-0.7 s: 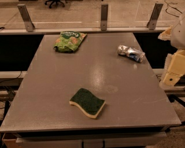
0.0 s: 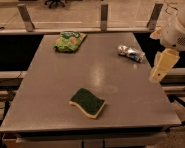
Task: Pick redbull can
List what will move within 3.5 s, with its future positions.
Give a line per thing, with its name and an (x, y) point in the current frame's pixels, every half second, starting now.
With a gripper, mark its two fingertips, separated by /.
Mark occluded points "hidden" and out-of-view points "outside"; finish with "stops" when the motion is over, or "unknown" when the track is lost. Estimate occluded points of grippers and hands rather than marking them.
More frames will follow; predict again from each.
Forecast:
crushed silver Red Bull can: (131, 53) (131, 53) (131, 53) (131, 53) (131, 53) (130, 53) (125, 50) (122, 49)
robot gripper: (152, 81)/(151, 36) (141, 73)/(143, 35) (129, 66)/(135, 34) (126, 64)/(134, 37) (125, 62)/(131, 44) (123, 60)/(127, 48) (119, 56)/(123, 45) (117, 53)/(120, 43)

